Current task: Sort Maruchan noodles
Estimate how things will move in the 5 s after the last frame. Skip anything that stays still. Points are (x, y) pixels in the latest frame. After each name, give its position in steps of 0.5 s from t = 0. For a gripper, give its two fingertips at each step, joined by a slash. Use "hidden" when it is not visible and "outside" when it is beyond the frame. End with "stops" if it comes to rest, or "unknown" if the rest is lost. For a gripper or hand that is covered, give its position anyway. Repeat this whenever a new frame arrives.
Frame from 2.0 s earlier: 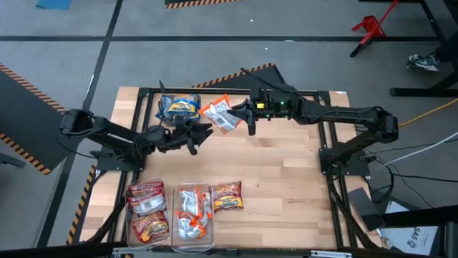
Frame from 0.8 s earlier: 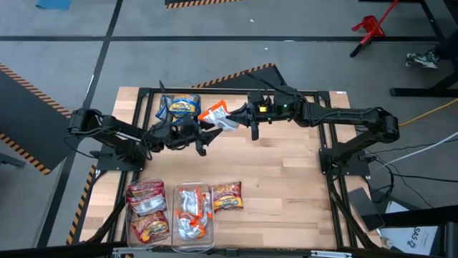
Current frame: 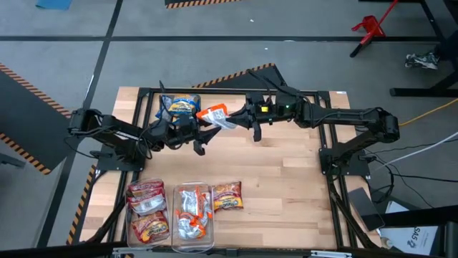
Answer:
orange and white snack packet: (217, 117) (216, 118) (219, 120) (222, 133) (221, 161) (207, 187) (195, 202) (195, 204) stops
robot's left gripper: (220, 120)/(221, 128) (220, 119)/(220, 125) (220, 123)/(220, 123) (221, 134)/(221, 134) (214, 164)/(214, 164) (202, 197)/(202, 197) (191, 206)/(191, 206) (193, 212)/(193, 212) (189, 209)/(191, 209) (174, 203)/(178, 204) (198, 194)/(200, 196)
robot's right gripper: (226, 120)/(226, 120) (225, 121)/(225, 121) (226, 123)/(226, 121) (254, 111)/(253, 99) (263, 116)/(264, 106) (265, 117)/(265, 106) (265, 118)/(266, 108) (266, 120)/(267, 109) (266, 121)/(267, 110) (263, 132)/(261, 122) (250, 163)/(247, 152)

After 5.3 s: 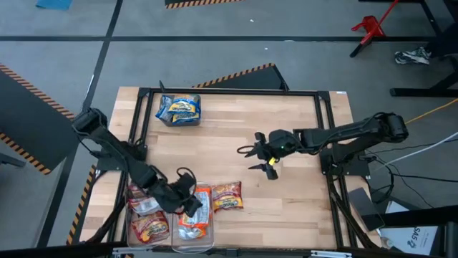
red and yellow snack packet: (227, 196) (227, 196) (227, 196) (224, 194) (220, 183) (220, 183) (220, 182) (220, 175) (222, 163) (227, 150) (233, 154)
robot's left gripper: (201, 203)/(203, 205) (200, 199)/(201, 201) (205, 190)/(206, 191) (207, 187)/(208, 189) (208, 182)/(210, 183) (211, 176)/(212, 178) (211, 175)/(212, 177) (212, 174)/(213, 175) (211, 167)/(213, 169) (210, 148)/(214, 150) (215, 141)/(219, 142)
robot's right gripper: (248, 169)/(245, 158) (245, 184)/(240, 176) (243, 196)/(232, 183) (236, 197)/(224, 186) (236, 156)/(232, 143) (237, 189)/(227, 176) (231, 190)/(222, 179) (228, 179)/(223, 172) (229, 163)/(228, 160) (236, 150)/(235, 146) (244, 151)/(244, 147)

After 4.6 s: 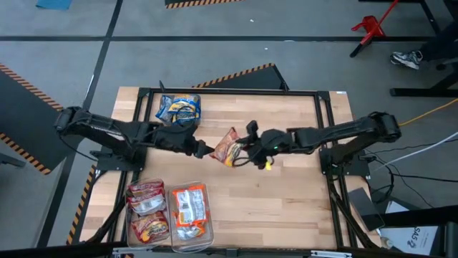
red and yellow snack packet: (228, 148) (234, 156) (233, 158) (233, 157) (235, 158) (236, 158) (232, 166) (208, 202) (171, 231) (145, 224) (144, 226)
robot's left gripper: (210, 149)/(215, 150) (218, 141)/(222, 142) (228, 144)/(230, 144) (230, 148)/(231, 148) (234, 154)/(234, 154) (235, 153)/(235, 153) (235, 153)/(235, 153) (212, 198)/(212, 198) (181, 220)/(181, 220) (150, 211)/(151, 212) (147, 218)/(148, 218)
robot's right gripper: (238, 147)/(237, 144) (245, 153)/(244, 150) (244, 155)/(244, 152) (243, 154)/(243, 150) (242, 153)/(242, 149) (242, 152)/(242, 147) (247, 155)/(244, 144) (256, 153)/(253, 141) (256, 159)/(252, 146) stops

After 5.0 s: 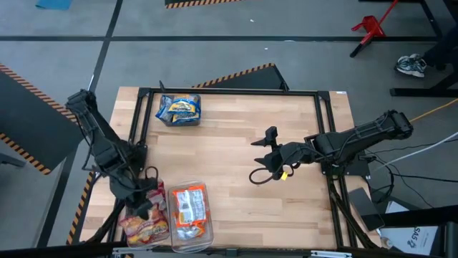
robot's left gripper: (147, 218)/(148, 218) (147, 222)/(147, 223) (154, 218)/(154, 219) (154, 215)/(155, 218) (158, 210)/(159, 211) (161, 184)/(159, 183) (132, 154)/(124, 157) (125, 158)/(117, 162) (146, 177)/(139, 181) (153, 182)/(147, 186) (160, 182)/(155, 186)
robot's right gripper: (255, 159)/(252, 145) (254, 159)/(252, 145) (255, 159)/(252, 145) (255, 161)/(252, 147) (252, 160)/(249, 146) (253, 143)/(255, 129) (291, 133)/(291, 115) (311, 131)/(312, 116) (289, 144)/(289, 132) (285, 148)/(286, 136) (284, 151)/(285, 138)

